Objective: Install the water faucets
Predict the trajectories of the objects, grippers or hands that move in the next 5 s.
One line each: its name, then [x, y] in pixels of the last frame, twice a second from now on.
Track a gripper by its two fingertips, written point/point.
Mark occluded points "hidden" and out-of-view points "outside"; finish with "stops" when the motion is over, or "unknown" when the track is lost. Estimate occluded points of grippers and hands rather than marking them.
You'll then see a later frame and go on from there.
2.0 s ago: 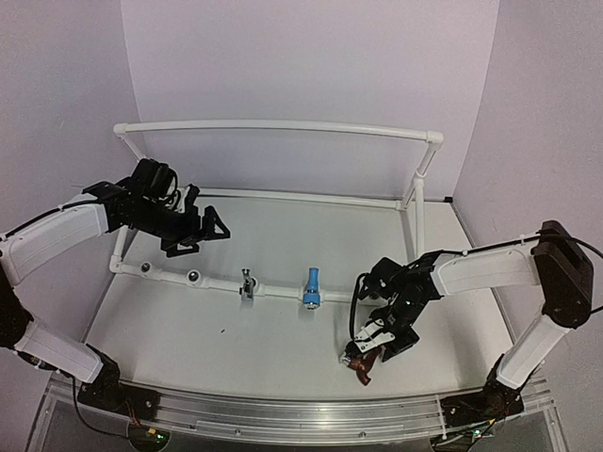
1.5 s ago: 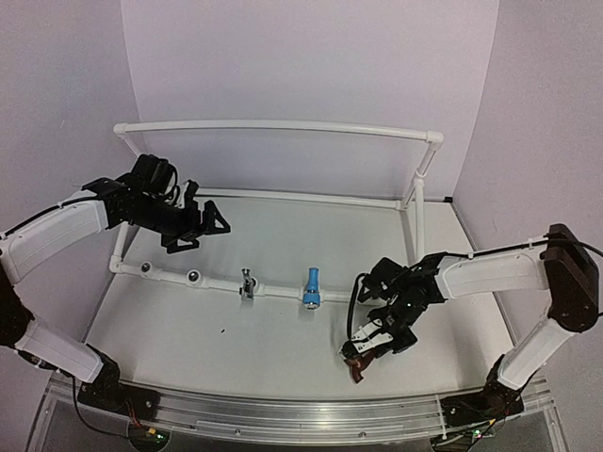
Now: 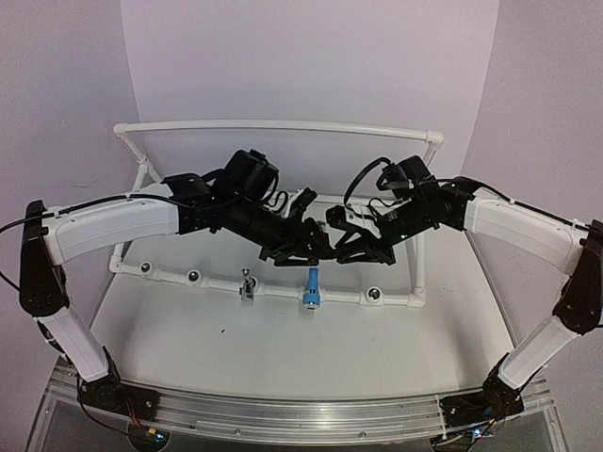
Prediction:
brown faucet: [320, 246] [322, 242] [323, 241] [322, 243] [318, 251] [317, 258] [317, 266] [316, 261] [314, 255] [317, 252] [336, 258]
robot's left gripper: [318, 262]/[333, 256] [323, 256]/[332, 252] [325, 248]/[334, 243] [319, 257]/[335, 249] [323, 251]/[333, 244] [321, 257]/[332, 251] [311, 255]/[327, 244] [299, 252]/[316, 235] [316, 261]/[327, 251] [322, 260]/[328, 254] [325, 254]/[335, 248]
robot's right gripper: [339, 260]/[338, 250] [338, 255]/[338, 245] [338, 251]/[338, 242] [338, 262]/[338, 253] [340, 265]/[339, 255] [340, 271]/[338, 261] [341, 278]/[339, 268] [337, 273]/[337, 265] [330, 263]/[331, 255] [331, 264]/[332, 255] [381, 229]/[399, 210]

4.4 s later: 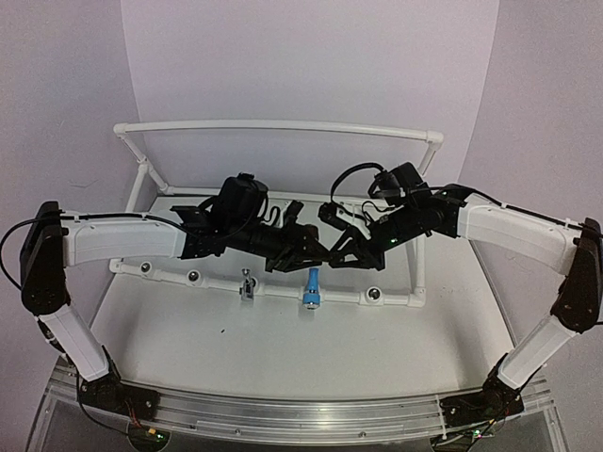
brown faucet: [313, 250] [332, 257] [344, 261] hidden hidden hidden hidden hidden hidden hidden hidden
white PVC pipe frame: [283, 213] [283, 213] [283, 213] [283, 213] [282, 214] [281, 216] [281, 216] [281, 217] [283, 223] stops
robot's left gripper: [322, 260]/[328, 254] [319, 257]/[327, 251] [348, 280]/[358, 276] [356, 286]/[366, 282] [356, 287]/[366, 283] [355, 303]/[366, 300] [363, 296]/[374, 293] [363, 297]/[374, 294] [358, 309]/[369, 306] [364, 322]/[375, 319] [361, 325]/[371, 321]
robot's right gripper: [331, 264]/[331, 256] [364, 238]/[378, 215] [420, 226]/[448, 222] [407, 233]/[432, 235] [408, 234]/[421, 238] [417, 250]/[422, 252] [412, 232]/[431, 239] [407, 243]/[414, 246] [416, 262]/[421, 265] stops

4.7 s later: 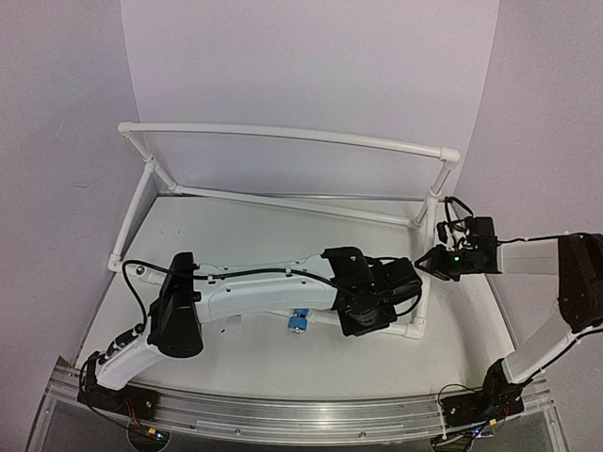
robot's left gripper: [364, 325]/[375, 322] [359, 324]/[369, 320] [362, 322]/[372, 318] [360, 323]/[370, 319] [361, 322]/[372, 321] [359, 322]/[370, 322] [362, 321]/[372, 324] [364, 320]/[372, 327] [365, 319]/[372, 328] [376, 314]/[386, 318] [361, 311]/[373, 310]

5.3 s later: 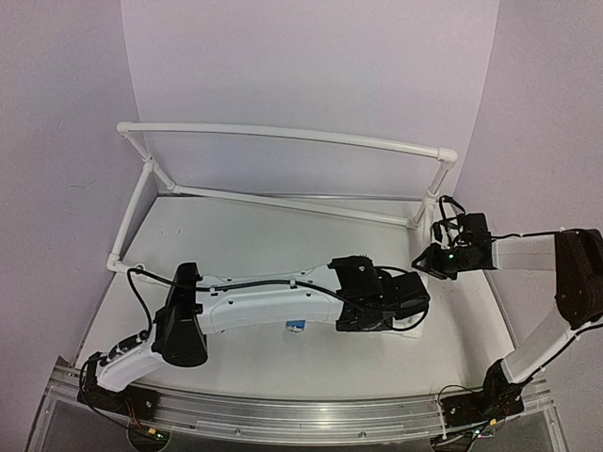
robot's left gripper: [355, 316]/[367, 316] [356, 329]/[368, 330] [366, 316]/[377, 317] [361, 321]/[372, 322] [361, 321]/[372, 322] [362, 321]/[372, 323] [362, 321]/[372, 324] [362, 321]/[371, 326] [364, 320]/[370, 329] stops
robot's right gripper: [412, 264]/[418, 267] [411, 265]/[417, 267] [411, 265]/[417, 267] [411, 265]/[417, 267] [411, 265]/[417, 267] [411, 265]/[417, 267] [411, 265]/[417, 267] [411, 265]/[417, 267] [411, 265]/[417, 267] [411, 265]/[417, 267] [397, 264]/[414, 272]

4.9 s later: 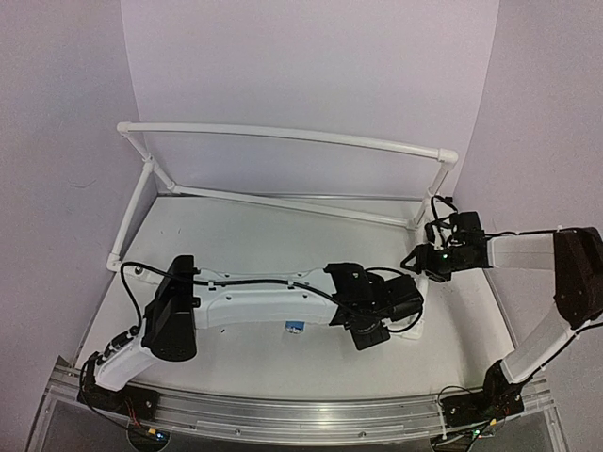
brown faucet: hidden hidden hidden hidden [355, 257] [353, 246] [363, 250] stops
robot's left gripper: [365, 322]/[369, 332] [356, 328]/[361, 338] [356, 268]/[364, 275] [361, 275]/[369, 282] [351, 270]/[360, 275] [351, 257]/[359, 256] [368, 265]/[375, 262] stops
robot's right gripper: [401, 264]/[416, 271] [402, 256]/[422, 268] [412, 250]/[427, 254] [405, 258]/[418, 266] [451, 245]/[471, 253] [436, 252]/[438, 241] [398, 266]/[395, 244] [377, 276]/[376, 255] [374, 271]/[374, 268] [374, 271]/[375, 265] [375, 278]/[376, 259]

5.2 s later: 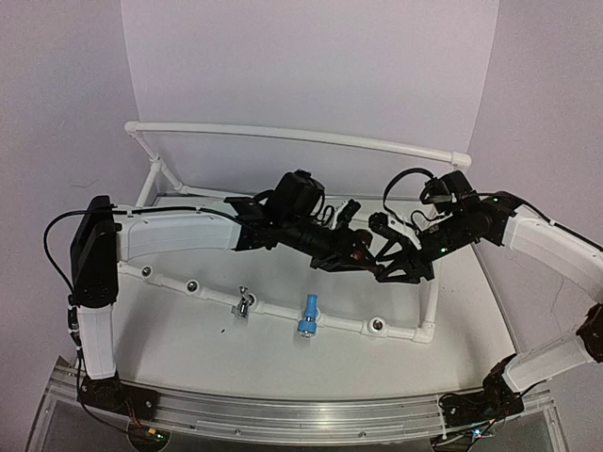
brown faucet: [364, 255] [363, 255] [362, 255] [361, 256] [363, 255] [361, 257] [359, 262] [357, 266] [356, 276] [364, 289] [374, 294]
robot's left gripper: [367, 267]/[374, 264] [367, 266]/[375, 263] [364, 267]/[373, 263] [358, 266]/[367, 262] [361, 265]/[369, 260] [363, 269]/[369, 265] [350, 269]/[357, 267] [343, 260]/[353, 259] [349, 283]/[360, 283] [355, 298]/[365, 297] [372, 311]/[382, 310]
robot's right gripper: [377, 279]/[377, 261] [379, 276]/[378, 267] [379, 275]/[379, 266] [380, 275]/[380, 266] [380, 276]/[379, 267] [379, 277]/[379, 268] [385, 286]/[390, 253] [400, 298]/[403, 260] [423, 325]/[415, 288] [437, 342]/[422, 299] [445, 337]/[432, 291]

